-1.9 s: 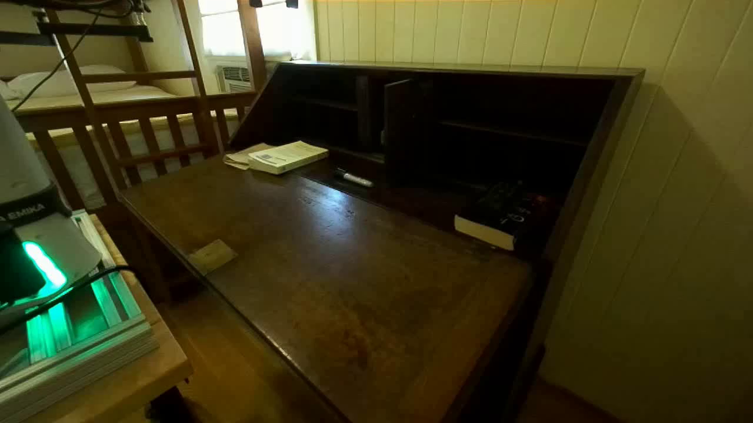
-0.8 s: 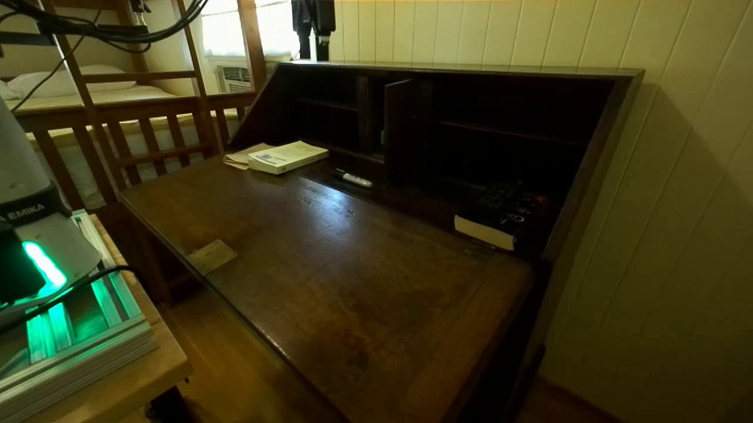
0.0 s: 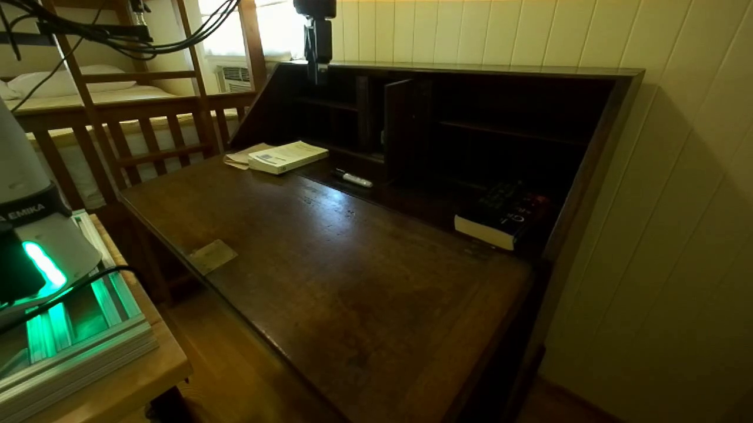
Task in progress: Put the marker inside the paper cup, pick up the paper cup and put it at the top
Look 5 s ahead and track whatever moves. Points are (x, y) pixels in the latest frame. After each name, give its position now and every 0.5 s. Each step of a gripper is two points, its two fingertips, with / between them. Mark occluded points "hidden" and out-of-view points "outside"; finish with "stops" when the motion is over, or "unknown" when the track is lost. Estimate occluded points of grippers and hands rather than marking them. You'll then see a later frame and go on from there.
white marker with black cap: (354, 179) (354, 179) (354, 179) (354, 179) (354, 179) (354, 179) (354, 179) (354, 179) (354, 175) (353, 168) (349, 159)
gripper: (323, 86)/(316, 82) (325, 113)/(322, 106) (327, 144)/(326, 135) (341, 159)/(342, 149) (339, 166)/(342, 153) (328, 174)/(334, 160) (331, 179)/(336, 167) (339, 182)/(342, 171) (342, 179)/(343, 175) (340, 176)/(341, 172) (337, 163)/(335, 160)

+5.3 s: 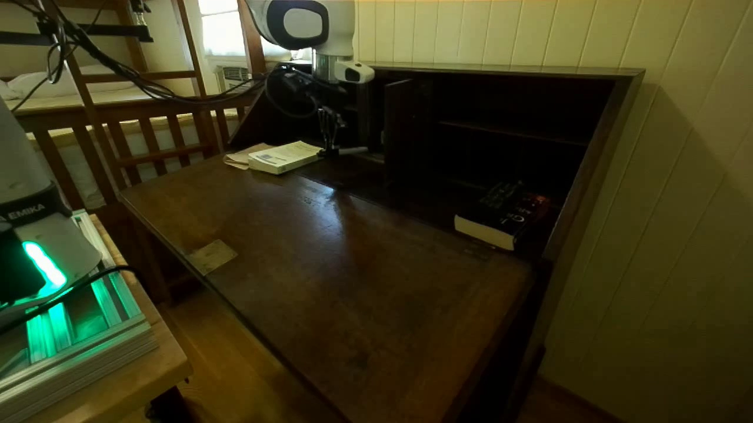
white marker with black cap: (344, 152) (338, 149) (340, 139) (349, 127) (365, 124) (375, 121) (381, 116) (385, 110) (389, 105) hidden hidden
gripper: (335, 157)/(332, 154) (330, 155)/(326, 153) (337, 141)/(330, 141) (348, 127)/(340, 130) (373, 119)/(365, 125) (380, 116)/(373, 122) (385, 110)/(379, 117) (390, 102)/(384, 109) (393, 97)/(388, 105) stops

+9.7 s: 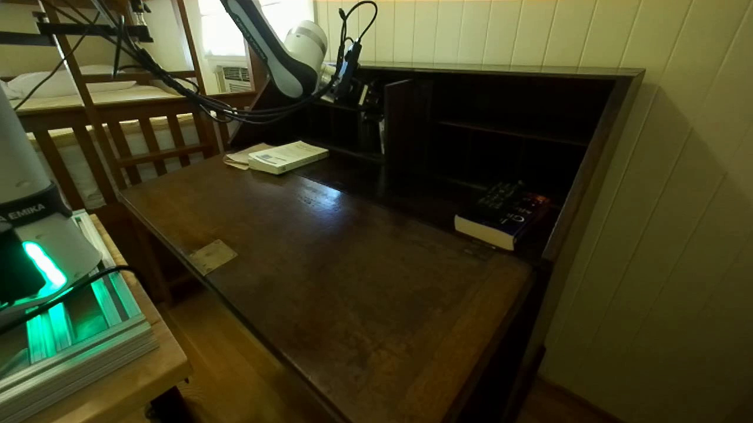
gripper: (401, 108)/(399, 116) (401, 108)/(399, 116) (403, 102)/(397, 123) (400, 100)/(391, 127) (396, 106)/(390, 120) (394, 104)/(383, 126) (390, 115)/(378, 133) (388, 116)/(373, 135) (388, 121)/(376, 134) (385, 127)/(382, 130) (382, 130)/(382, 131)

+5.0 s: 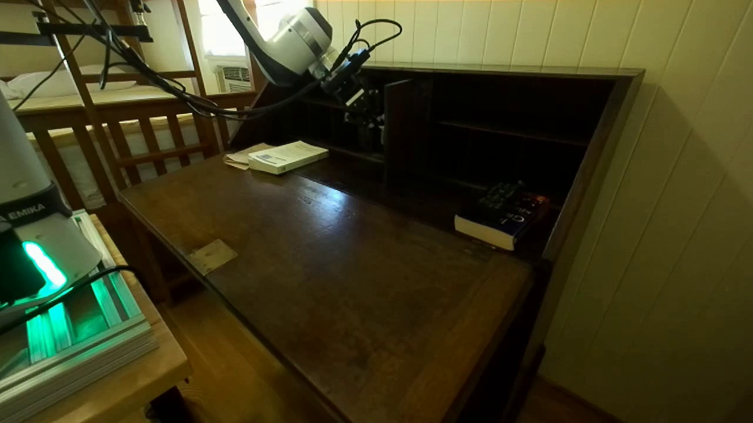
white marker with black cap: (389, 129) (383, 128) (364, 126) (345, 112) (337, 85) (344, 59) (350, 53) (356, 46) (364, 40) (381, 37) (393, 26)
patterned paper cup: (394, 135) (388, 132) (370, 129) (350, 113) (342, 86) (349, 62) (354, 55) (360, 47) (367, 41) (384, 39) (396, 29)
gripper: (382, 130)/(382, 131) (377, 129)/(376, 129) (356, 121)/(355, 121) (335, 102)/(334, 102) (327, 72)/(326, 73) (333, 45)/(332, 46) (344, 26)/(343, 27) (343, 28)/(342, 28) (351, 24)/(350, 25) (368, 23)/(367, 23) (380, 8)/(379, 9)

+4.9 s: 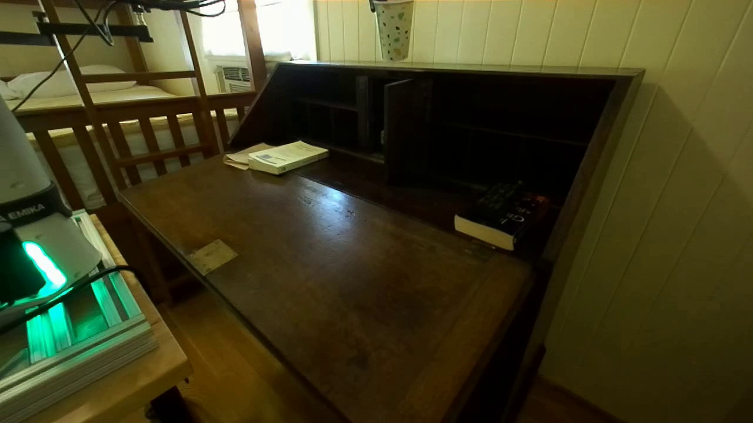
white marker with black cap: (391, 27) (407, 23) (408, 24) (407, 28) (407, 36) stops
patterned paper cup: (394, 29) (411, 25) (412, 26) (412, 31) (412, 40) stops
gripper: (379, 9)/(377, 10) (397, 5)/(396, 6) (402, 6)/(401, 7) (405, 14)/(404, 14) (407, 23)/(406, 23) (414, 14)/(400, 19) outside/(398, 8) outside outside outside outside

